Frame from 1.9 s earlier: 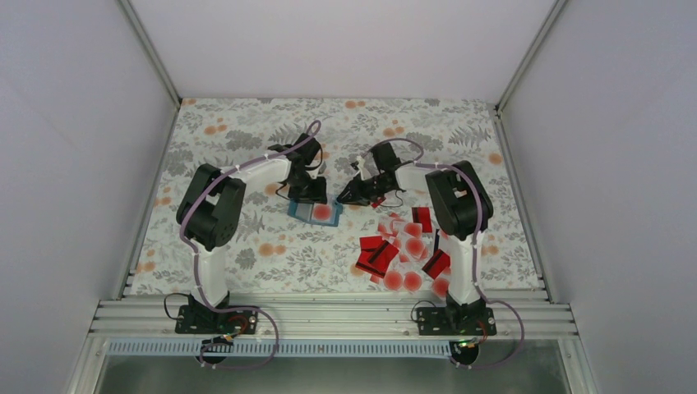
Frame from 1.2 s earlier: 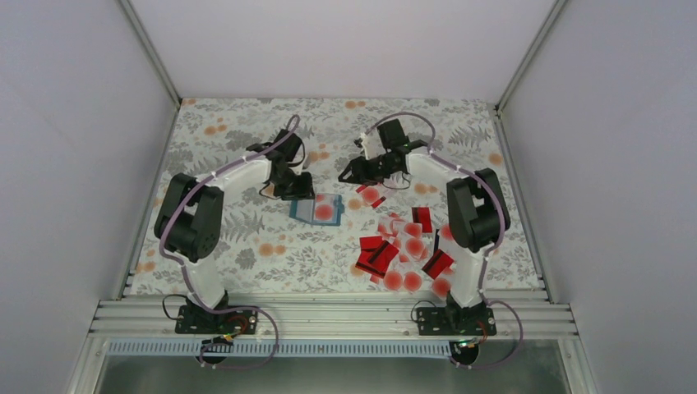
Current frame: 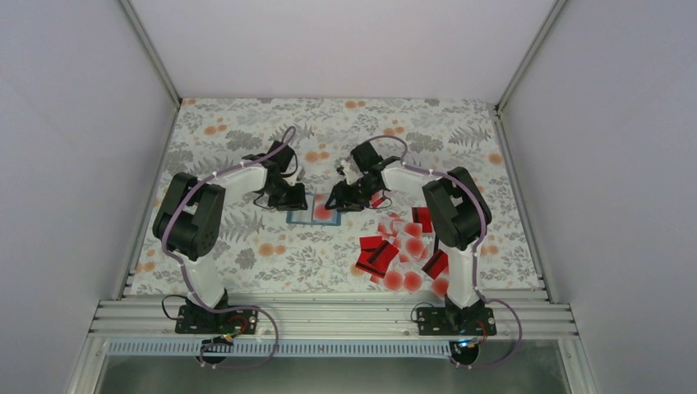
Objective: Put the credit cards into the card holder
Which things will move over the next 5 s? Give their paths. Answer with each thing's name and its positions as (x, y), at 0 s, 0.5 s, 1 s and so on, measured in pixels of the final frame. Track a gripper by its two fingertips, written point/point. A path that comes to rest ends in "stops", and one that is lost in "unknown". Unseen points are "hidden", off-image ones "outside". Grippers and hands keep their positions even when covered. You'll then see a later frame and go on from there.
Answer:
robot's left gripper: (298, 208)/(306, 208) (304, 206)/(310, 205) (311, 206)/(314, 205) (312, 206)/(314, 206) (312, 206)/(314, 206) (312, 206)/(315, 206) (313, 206)/(315, 206) (313, 206)/(315, 206) (313, 206)/(315, 206) (309, 206)/(311, 206) (301, 195)/(304, 195)

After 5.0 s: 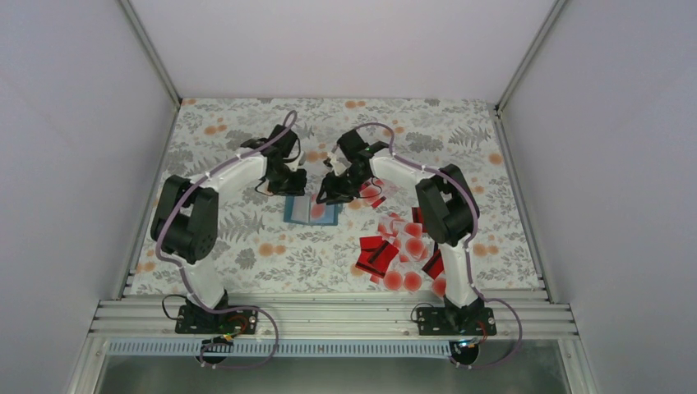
robot's left gripper: (301, 194)/(303, 194) (290, 195)/(292, 195) (293, 194)/(296, 194) (310, 201)/(313, 201) (308, 207)/(310, 207) (307, 212)/(310, 212) (308, 212)/(310, 212) (307, 212)/(309, 212) (298, 198)/(300, 198) (274, 212)/(276, 211) (273, 218)/(276, 218)
robot's right gripper: (317, 202)/(326, 203) (301, 193)/(309, 194) (312, 203)/(321, 204) (322, 202)/(332, 204) (323, 205)/(333, 206) (323, 207)/(333, 208) (321, 204)/(331, 206) (315, 203)/(324, 204) (310, 204)/(319, 205) (307, 201)/(316, 201) (304, 202)/(313, 203)

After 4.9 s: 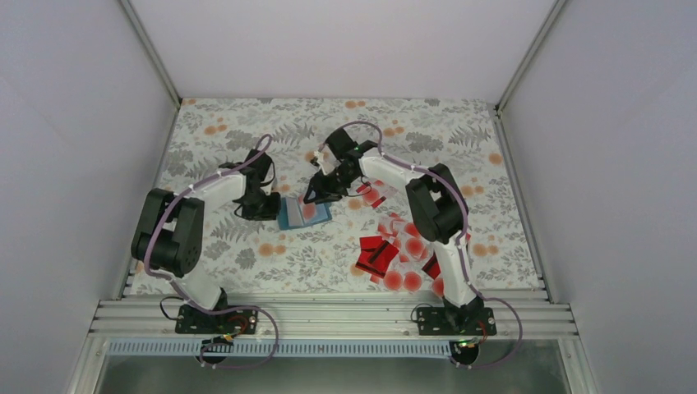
red card with black stripe: (382, 256) (382, 256) (382, 256) (382, 256) (382, 256) (382, 256) (382, 256) (382, 256) (382, 256) (372, 258) (359, 261)
red card with black stripe: (371, 264) (371, 264) (371, 264) (371, 264) (371, 264) (371, 264) (371, 264) (371, 264) (371, 264) (367, 265) (354, 268)
white card with red circles: (413, 248) (413, 248) (413, 248) (413, 248) (413, 248) (413, 248) (413, 248) (413, 248) (413, 248) (401, 252) (389, 257)
robot's left gripper: (272, 218)/(274, 218) (279, 218)/(281, 218) (278, 218)/(280, 217) (277, 187)/(280, 187) (308, 172)/(310, 173) (331, 174)/(348, 184) (356, 174)/(375, 189) (355, 181)/(373, 195) (352, 191)/(369, 205) (345, 197)/(362, 212) (344, 198)/(360, 213)
robot's right gripper: (305, 202)/(314, 203) (290, 205)/(299, 205) (296, 206)/(305, 206) (320, 183)/(330, 182) (359, 181)/(389, 176) (394, 204)/(428, 208) (408, 205)/(439, 216) (402, 215)/(432, 226) (399, 229)/(428, 241) (388, 236)/(416, 246) (375, 253)/(404, 257)

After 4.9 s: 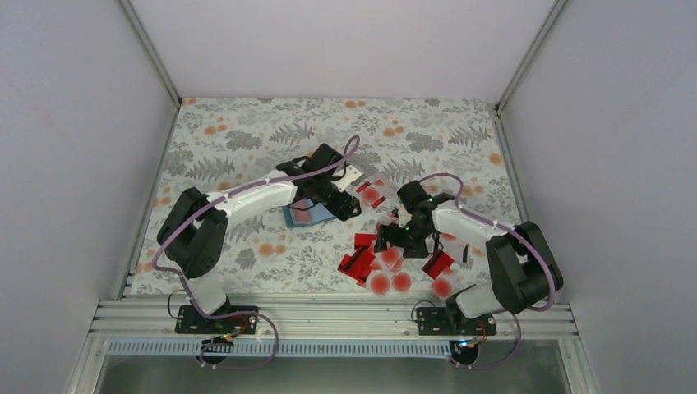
white card with red circles: (401, 282) (401, 282) (401, 282) (401, 282) (401, 282) (401, 282) (401, 282) (401, 281) (400, 277) (400, 269) (401, 247)
robot's left gripper: (344, 198)/(360, 213) (342, 196)/(359, 210) (352, 201)/(367, 216) (380, 245)/(387, 258) (384, 259)/(388, 267) (383, 266)/(387, 274) (384, 268)/(388, 275) (385, 268)/(388, 275) (385, 268)/(388, 275) (384, 265)/(387, 272) (384, 243)/(388, 251)
robot's right gripper: (375, 250)/(404, 256) (372, 255)/(404, 251) (378, 257)/(410, 261) (384, 277)/(413, 292) (383, 283)/(411, 299) (382, 284)/(405, 300) (384, 282)/(403, 296) (389, 283)/(403, 292) (390, 272)/(400, 279) (394, 271)/(395, 271) (404, 256)/(405, 256)

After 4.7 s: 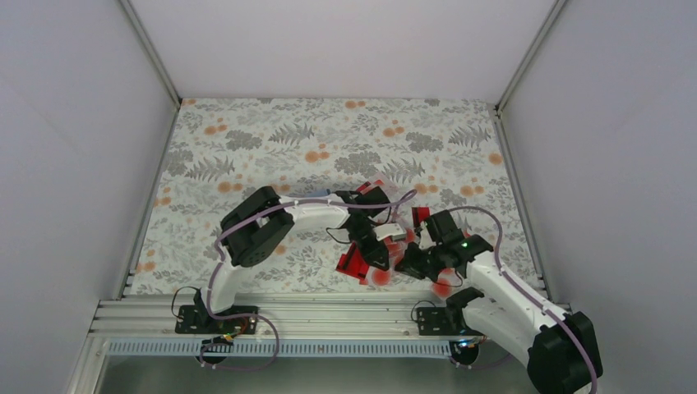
white card with red circles: (401, 264) (402, 237) (377, 206) (343, 195) (337, 186) (336, 182) (335, 181) (331, 179) (319, 182) (307, 194) (300, 203)
robot's left gripper: (384, 263)/(387, 269) (382, 228)/(387, 237) (348, 170)/(357, 183) (332, 168)/(336, 180) (327, 177)/(327, 182) (328, 179)/(327, 183) (329, 180)/(329, 182) (331, 179)/(331, 179) (315, 181)/(316, 181) (304, 195)/(305, 195) (298, 204)/(298, 204)
robot's right gripper: (397, 268)/(398, 268) (405, 243)/(406, 244) (376, 203)/(377, 203) (351, 190)/(351, 190) (345, 179)/(345, 179) (344, 176)/(344, 175) (343, 173)/(342, 173) (343, 173)/(343, 171) (349, 165)/(359, 165) (338, 181)/(351, 183) (331, 187)/(342, 187)

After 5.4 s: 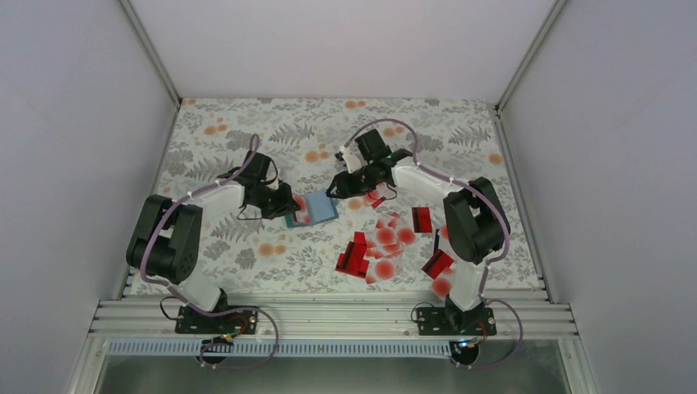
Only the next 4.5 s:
robot's right gripper: (327, 194)/(336, 193) (326, 199)/(334, 197) (327, 208)/(335, 206) (329, 213)/(337, 211) stops

